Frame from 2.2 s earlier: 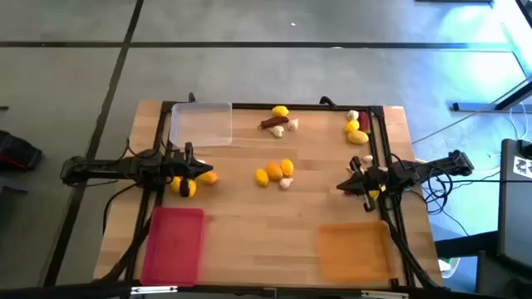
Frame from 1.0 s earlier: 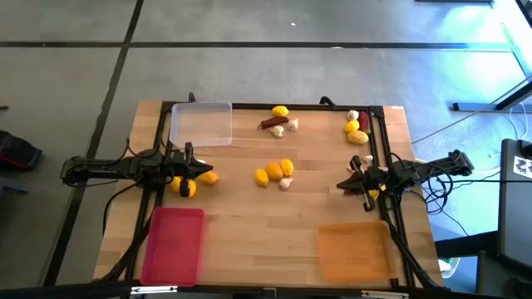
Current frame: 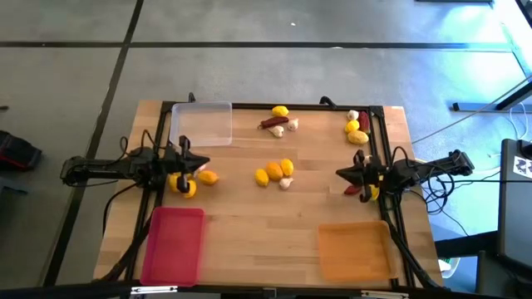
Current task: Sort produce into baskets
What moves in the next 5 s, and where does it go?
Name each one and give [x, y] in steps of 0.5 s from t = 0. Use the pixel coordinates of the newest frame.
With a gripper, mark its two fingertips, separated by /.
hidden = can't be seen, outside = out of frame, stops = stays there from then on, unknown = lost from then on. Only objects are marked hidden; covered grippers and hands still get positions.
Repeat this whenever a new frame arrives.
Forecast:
yellow lemon: [287, 167] [287, 167] [287, 167] [287, 167] [287, 167] [287, 166] [287, 165] [287, 162] [286, 157] [282, 153] [274, 151]
robot's left gripper: [209, 160]/[209, 160] [208, 159]/[208, 159] [214, 160]/[214, 160] [215, 160]/[215, 160] [215, 160]/[215, 160] [215, 160]/[215, 160] [215, 160]/[215, 160] [215, 160]/[215, 160] [213, 153]/[213, 154] [215, 137]/[218, 149] [237, 146]/[239, 159]
robot's right gripper: [336, 172]/[336, 172] [336, 164]/[336, 164] [328, 156]/[328, 156] [306, 146]/[306, 146] [288, 153]/[291, 149] [286, 166]/[293, 157] [285, 169]/[293, 162] [286, 167]/[290, 163] [288, 161]/[291, 156] [281, 158]/[284, 153] [275, 157]/[276, 151]

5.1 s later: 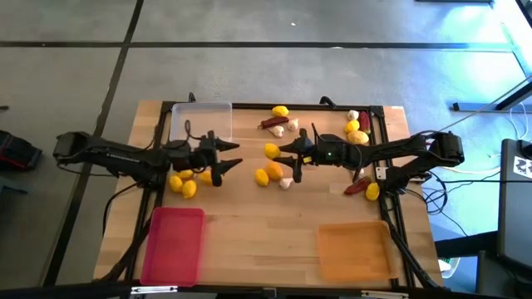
yellow lemon: [272, 151] [270, 156] [269, 161] [266, 164] [263, 166] [255, 160] [239, 141] hidden hidden hidden hidden
robot's left gripper: [241, 147]/[244, 160] [259, 152]/[261, 165] [265, 154]/[268, 167] [267, 159]/[267, 173] [267, 162]/[267, 172] [266, 161]/[266, 172] [247, 138]/[250, 148] [225, 120]/[232, 126] [221, 123]/[229, 128] [221, 124]/[230, 131] [227, 121]/[236, 129]
robot's right gripper: [274, 156]/[276, 150] [272, 164]/[273, 157] [271, 169]/[272, 161] [265, 170]/[265, 163] [265, 171]/[265, 164] [265, 172]/[266, 159] [265, 172]/[266, 159] [265, 172]/[266, 160] [265, 172]/[267, 160] [265, 172]/[267, 160] [269, 170]/[271, 157]

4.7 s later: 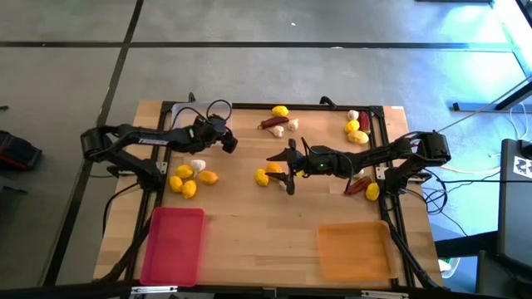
white garlic bulb: [276, 131] [276, 131] [276, 131] [276, 131] [276, 131] [276, 131] [276, 131] [276, 131] [273, 145] [262, 159] [259, 160]
robot's left gripper: [221, 124]/[231, 131] [235, 126]/[243, 136] [243, 137]/[250, 148] [244, 140]/[251, 151] [245, 140]/[251, 151] [245, 140]/[252, 151] [245, 140]/[252, 151] [245, 140]/[252, 151] [247, 143]/[252, 155] [252, 156]/[254, 170] [253, 159]/[254, 172]
robot's right gripper: [265, 172]/[267, 160] [276, 167]/[279, 155] [286, 146]/[292, 136] [282, 132]/[289, 124] [276, 128]/[283, 120] [276, 132]/[283, 125] [277, 136]/[284, 128] [277, 134]/[280, 129] [269, 144]/[272, 138] [264, 164]/[265, 157] [259, 163]/[260, 157]

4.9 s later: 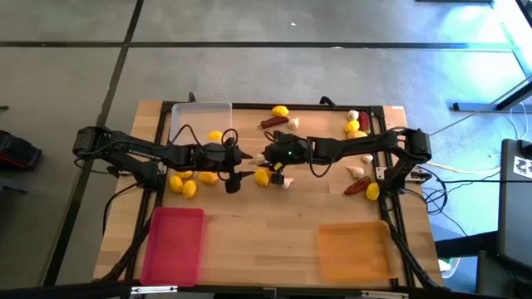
white garlic bulb: [258, 159] [259, 161] [258, 162] [252, 168] [234, 189] [207, 212] [181, 218] hidden hidden [166, 217] [166, 217]
robot's left gripper: [253, 159]/[254, 172] [253, 162]/[254, 169] [253, 165]/[253, 165] [249, 168]/[249, 169] [232, 189]/[232, 190] [200, 218]/[200, 219] [169, 221]/[169, 222] [165, 218]/[167, 222] [176, 214]/[180, 221] [202, 193]/[205, 202] [209, 166]/[213, 180]
robot's right gripper: [259, 164]/[260, 157] [259, 165]/[259, 158] [257, 166]/[258, 158] [273, 169]/[273, 156] [286, 179]/[285, 166] stops

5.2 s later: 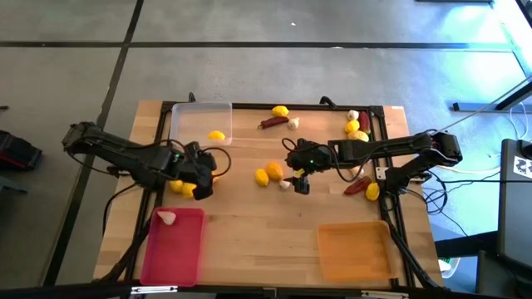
orange oval fruit: [208, 177] hidden hidden hidden [208, 177] [208, 176] [208, 175] hidden [199, 128] hidden hidden
robot's left gripper: [211, 162]/[214, 176] [211, 167]/[212, 180] [214, 167]/[215, 179] [214, 168]/[216, 179] [203, 169]/[206, 180] [203, 172]/[205, 183] [209, 169]/[210, 179] [204, 142]/[210, 152] [198, 123]/[206, 131] [185, 121]/[194, 126] [182, 123]/[193, 131]

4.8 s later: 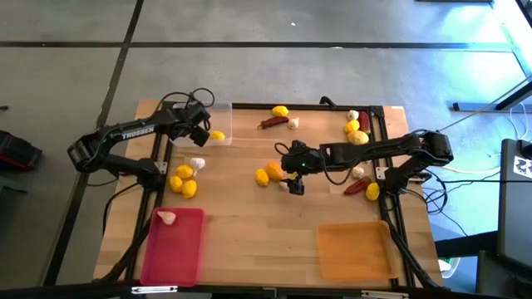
robot's left gripper: [183, 123]/[194, 130] [187, 120]/[198, 129] [219, 129]/[228, 139] [246, 151]/[252, 162] [253, 166]/[260, 176] [248, 165]/[255, 176] [256, 168]/[261, 179] [254, 167]/[260, 179] [251, 162]/[255, 174] [256, 163]/[263, 173] [257, 165]/[265, 175]

